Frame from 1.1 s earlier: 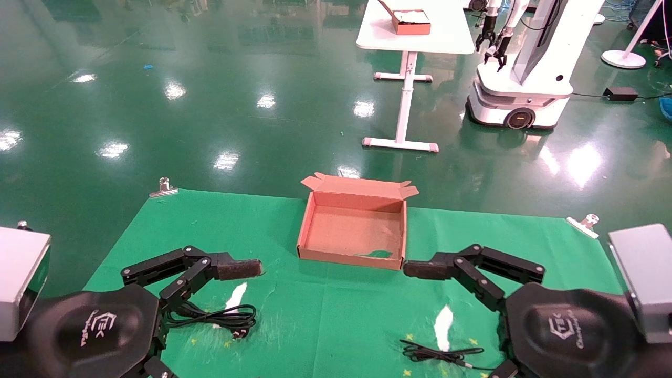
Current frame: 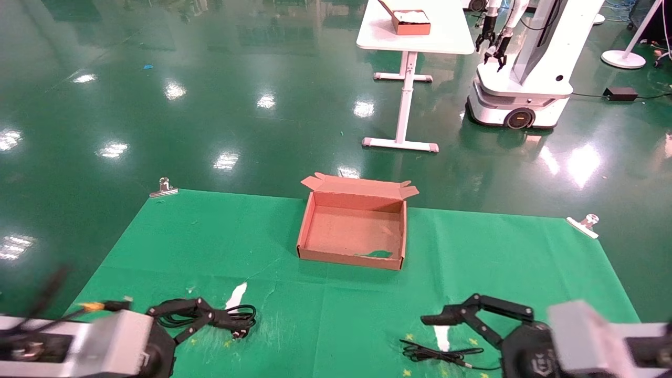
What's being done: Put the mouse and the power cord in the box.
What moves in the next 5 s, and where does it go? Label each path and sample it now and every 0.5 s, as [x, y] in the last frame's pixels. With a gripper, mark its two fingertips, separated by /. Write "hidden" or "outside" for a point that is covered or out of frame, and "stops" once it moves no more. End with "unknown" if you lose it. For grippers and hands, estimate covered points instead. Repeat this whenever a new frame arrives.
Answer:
black coiled power cord: [209, 318] [209, 318] [209, 318] [209, 318] [210, 316] [212, 312] [214, 308] [218, 276] [226, 201] [234, 126] [285, 166]
black wired mouse: hidden hidden [527, 353] [527, 353] [527, 351] [528, 348] [529, 344] [501, 326] [430, 285] [359, 245] [360, 244]
robot's left gripper: outside/[246, 331] [209, 352]/[218, 306] [197, 337]/[206, 296] [196, 340]/[206, 299] [199, 337]/[207, 302] [203, 329]/[208, 310] [208, 322]/[209, 316] [249, 232]/[247, 227] [270, 106]/[266, 102] [240, 134]/[237, 129] [269, 167]/[267, 162]
robot's right gripper: outside/[433, 315] [465, 377]/[456, 327] [460, 364]/[448, 318] [463, 363]/[449, 319] [460, 359]/[448, 323] [454, 350]/[448, 332] [451, 339]/[449, 334] [469, 240]/[470, 237] [383, 167]/[384, 164] [374, 215]/[374, 212] [377, 205]/[378, 201]

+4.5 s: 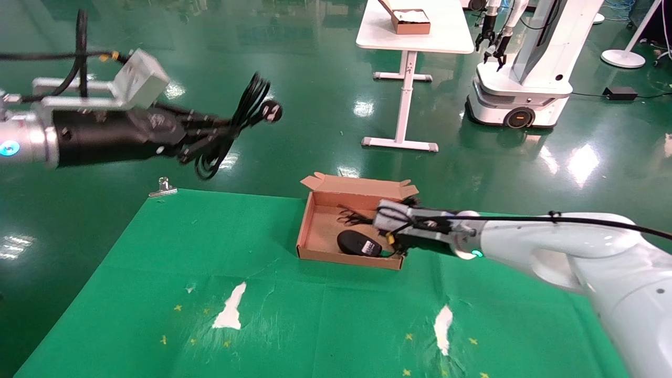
black coiled power cord: [234, 126] [285, 166] [337, 205] [373, 215] [374, 203] [359, 228] stops
robot's left gripper: [240, 134]/[237, 129] [269, 167]/[267, 162] [331, 208]/[330, 202] [364, 219]/[364, 214] [365, 190]/[364, 185] [367, 201]/[365, 191] [370, 243]/[361, 218] [357, 270]/[341, 230] [318, 301]/[303, 243] [258, 368]/[256, 278] outside/[250, 285]
robot's right gripper: [374, 215]/[374, 212] [377, 205]/[378, 201] [427, 154]/[432, 138] [504, 134]/[516, 88] [541, 132]/[557, 69] [532, 133]/[549, 66] [493, 170]/[509, 105] [457, 219]/[471, 154] [429, 278]/[440, 206] [411, 350]/[417, 263] [409, 370]/[414, 276]

